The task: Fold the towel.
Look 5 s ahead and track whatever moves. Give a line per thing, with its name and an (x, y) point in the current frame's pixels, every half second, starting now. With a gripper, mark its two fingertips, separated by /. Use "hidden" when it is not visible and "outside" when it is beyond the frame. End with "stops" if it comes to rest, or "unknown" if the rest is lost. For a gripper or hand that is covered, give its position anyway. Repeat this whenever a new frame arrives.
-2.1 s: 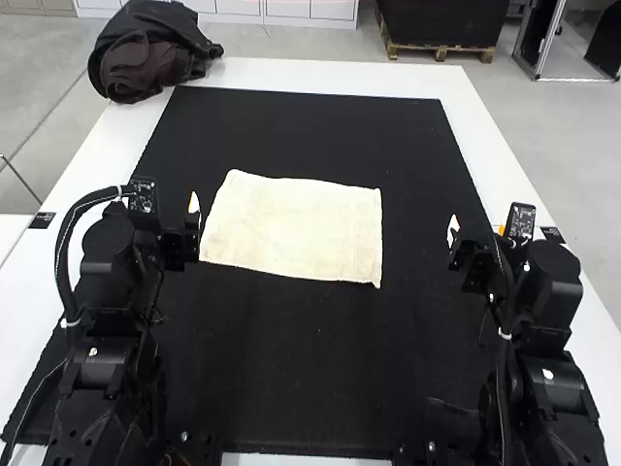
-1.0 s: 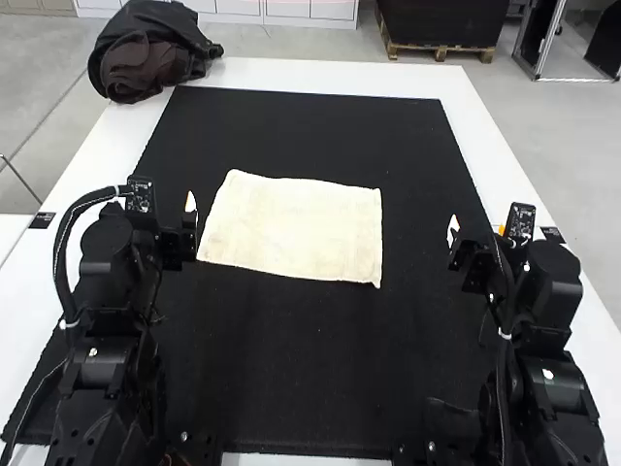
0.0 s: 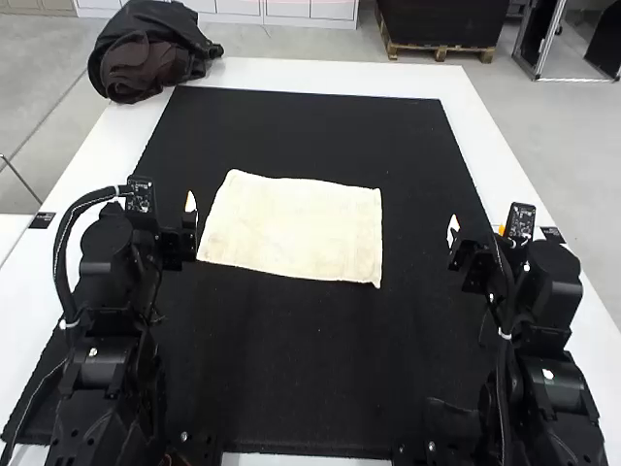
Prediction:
robot's left gripper: (137, 195)/(190, 197) (137, 195)/(190, 197) (137, 195)/(190, 197) (136, 189)/(188, 190) (90, 76)/(158, 84) (140, 85)/(189, 93) (180, 170)/(220, 169) (194, 199)/(230, 197) (200, 190)/(234, 190) (210, 189)/(242, 190) (212, 189)/(243, 190)
robot's right gripper: (456, 218)/(504, 221) (456, 218)/(504, 221) (456, 218)/(504, 221) (459, 213)/(509, 206) (506, 107)/(574, 99) (461, 101)/(505, 104) (408, 173)/(443, 179) (383, 192)/(415, 194) (373, 190)/(403, 192) (364, 199)/(392, 201) (361, 192)/(388, 194)

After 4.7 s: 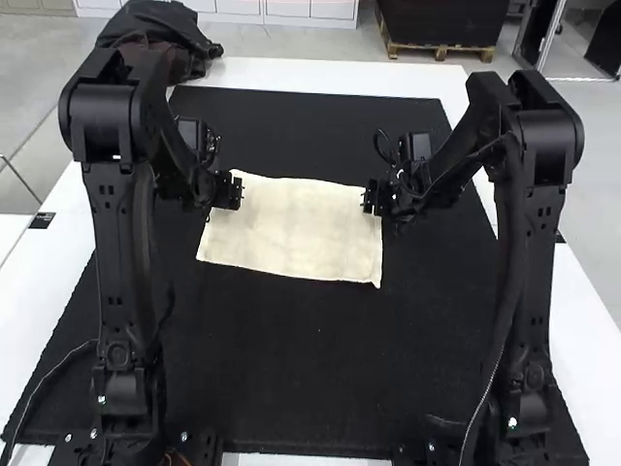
robot's left gripper: (211, 188)/(242, 189) (212, 190)/(243, 191) (207, 195)/(238, 196) (222, 194)/(223, 194) (222, 192)/(222, 192) (217, 182)/(217, 182) (208, 185)/(208, 185) (206, 181)/(206, 181) (209, 188)/(209, 188) (206, 178)/(206, 178) (206, 190)/(206, 190)
robot's right gripper: (363, 199)/(391, 201) (359, 190)/(387, 191) (353, 196)/(381, 193) (371, 196)/(371, 196) (374, 196)/(374, 196) (376, 177)/(376, 177) (376, 177)/(376, 177) (377, 170)/(377, 170) (380, 171)/(380, 171) (383, 184)/(383, 184) (390, 196)/(390, 196)

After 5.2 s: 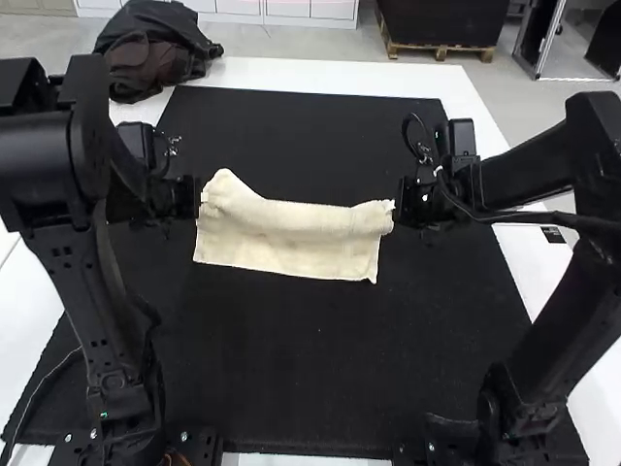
cream towel: (288, 234) (288, 243) (289, 248) (289, 251) (289, 254) (289, 254) (289, 254) (289, 254) (295, 254) (309, 254) (302, 248)
robot's left gripper: (206, 195)/(206, 195) (206, 212)/(206, 212) (200, 228)/(200, 228) (188, 235)/(203, 233) (159, 229)/(197, 223) (148, 209)/(187, 201) (147, 203)/(186, 195) (147, 204)/(186, 195) stops
robot's right gripper: (390, 202)/(390, 202) (391, 219)/(391, 219) (389, 223)/(389, 223) (383, 244)/(394, 244) (381, 248)/(408, 251) (377, 239)/(404, 243) (364, 245)/(391, 248) (364, 249)/(386, 250) (376, 255)/(376, 255) (399, 245)/(399, 245) (363, 205)/(363, 205)

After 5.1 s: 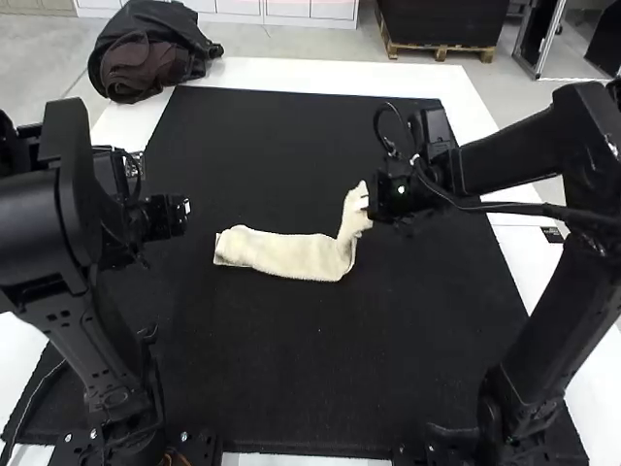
cream towel: (300, 247) (289, 246) (278, 246) (269, 245) (262, 247) (260, 249) stops
robot's left gripper: (147, 211)/(186, 201) (144, 207)/(184, 198) (142, 214)/(183, 204) (141, 215)/(182, 204) (140, 215)/(181, 204) (139, 214)/(180, 203) (138, 209)/(180, 198) (138, 208)/(179, 197) (137, 206)/(179, 196) (137, 206)/(179, 196) (132, 180)/(175, 170)
robot's right gripper: (355, 202)/(355, 202) (317, 201)/(317, 201) (282, 207)/(282, 207) (255, 209)/(255, 209) (226, 198)/(239, 197) (245, 138)/(245, 138) (262, 201)/(262, 201) (246, 219)/(246, 219) (237, 224)/(237, 224) (222, 239)/(222, 239) (219, 217)/(219, 217)

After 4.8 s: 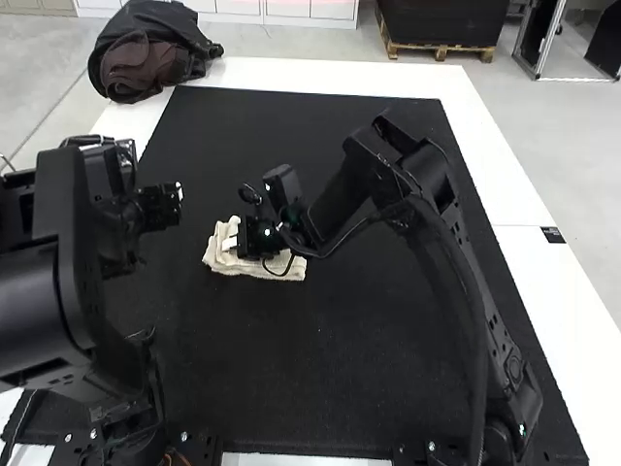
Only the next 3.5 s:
robot's left gripper: (135, 195)/(177, 185) (124, 145)/(168, 134) (99, 9)/(155, 3) outside outside (55, 25)/(136, 23) (82, 147)/(145, 141) (97, 194)/(155, 187)
robot's right gripper: (223, 241)/(223, 241) (213, 131)/(215, 132) outside outside outside (605, 23)/outside (506, 155)/(568, 164) (480, 214)/(530, 228)

